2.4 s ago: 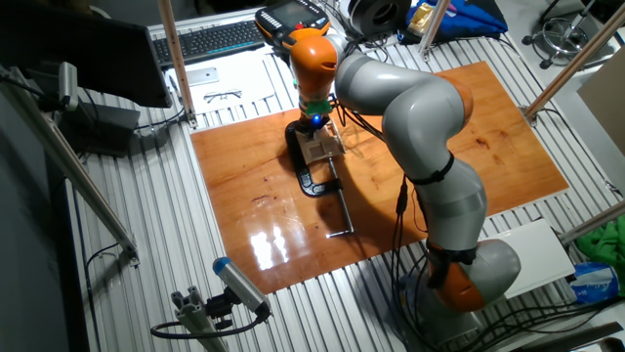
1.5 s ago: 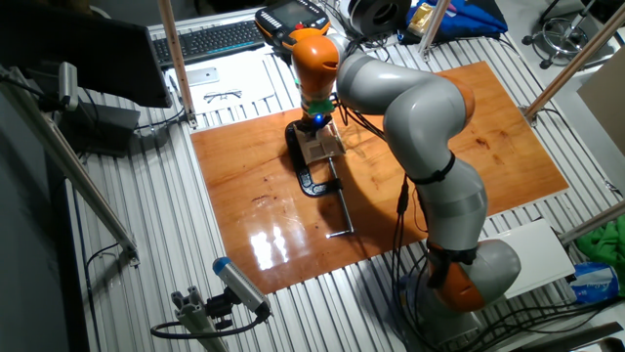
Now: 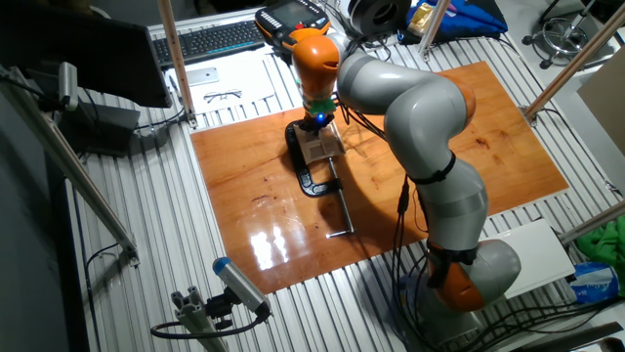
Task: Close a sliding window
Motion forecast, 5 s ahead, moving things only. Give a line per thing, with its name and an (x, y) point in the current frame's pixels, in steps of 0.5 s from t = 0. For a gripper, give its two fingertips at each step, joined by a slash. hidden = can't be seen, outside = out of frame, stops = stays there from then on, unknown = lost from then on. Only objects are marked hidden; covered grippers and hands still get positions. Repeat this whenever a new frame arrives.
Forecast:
gripper: (314, 133)/(314, 133) (314, 133)/(314, 133) (314, 133)/(314, 133) (315, 133)/(315, 133) (315, 133)/(315, 133) (312, 131)/(312, 131) (312, 128)/(312, 128) (319, 125)/(319, 125) (323, 124)/(323, 124) (330, 125)/(330, 125) (340, 128)/(340, 128)

